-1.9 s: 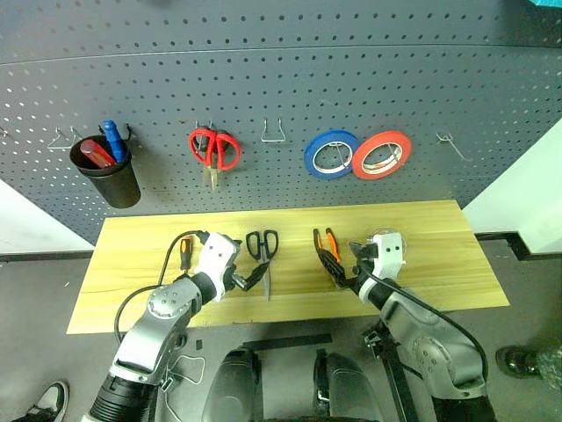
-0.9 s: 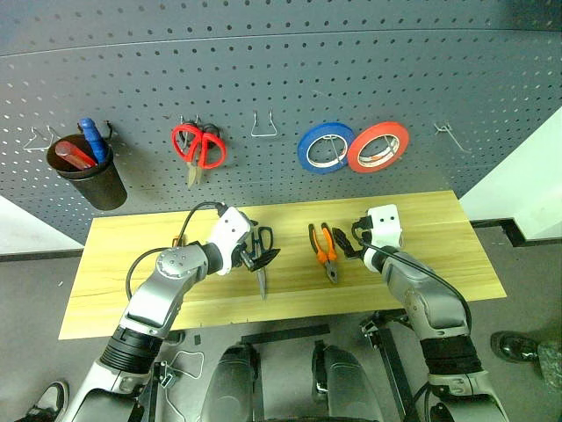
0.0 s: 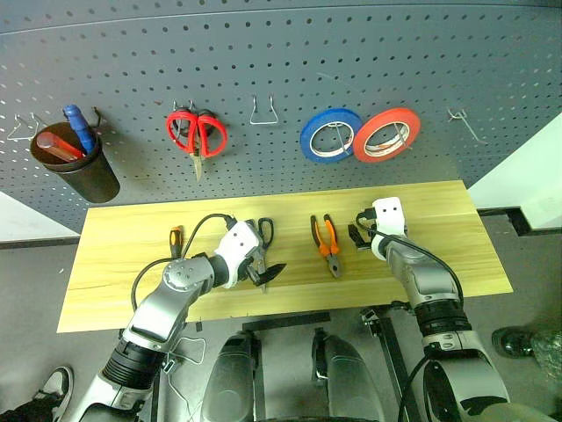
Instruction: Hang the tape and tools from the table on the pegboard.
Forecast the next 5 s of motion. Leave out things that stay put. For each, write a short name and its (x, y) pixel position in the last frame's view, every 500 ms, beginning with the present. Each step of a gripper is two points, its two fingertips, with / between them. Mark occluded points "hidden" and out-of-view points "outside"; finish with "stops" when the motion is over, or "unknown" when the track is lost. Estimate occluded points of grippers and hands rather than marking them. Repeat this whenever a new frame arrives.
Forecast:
white tape roll: (386, 233) (387, 230) (387, 228) (390, 219) (461, 207) (495, 174) (493, 155) (492, 136) (481, 129) (468, 126) (457, 126)
left gripper: (263, 239)/(286, 264) (264, 238)/(288, 262) (266, 233)/(289, 259) (271, 227)/(293, 254) (284, 205)/(308, 236) (293, 184)/(320, 216) (291, 181)/(318, 215) (289, 179)/(317, 213) (287, 177)/(315, 211) (285, 174)/(313, 207) (283, 172)/(312, 205)
right gripper: (349, 225)/(381, 220) (347, 227)/(380, 221) (357, 226)/(375, 222) (373, 221)/(380, 219) (438, 210)/(446, 209) (467, 182)/(475, 179) (465, 163)/(474, 160) (464, 143)/(473, 141) (450, 140)/(463, 137) (426, 148)/(453, 145) (405, 159)/(439, 155)

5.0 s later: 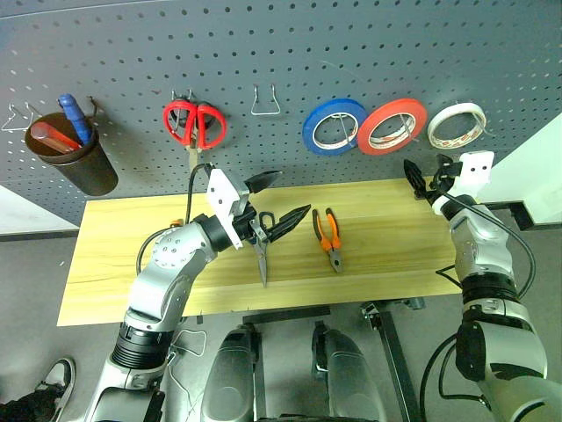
white tape roll: (457, 126) (479, 182) (511, 199) (538, 213) stops
left gripper: (283, 172)/(312, 205) (302, 242)/(324, 263) (310, 252)/(335, 273) (314, 258)/(341, 280) stops
right gripper: (405, 159)/(439, 155) (408, 228)/(440, 225) (409, 237)/(441, 233) (409, 242)/(442, 238) stops

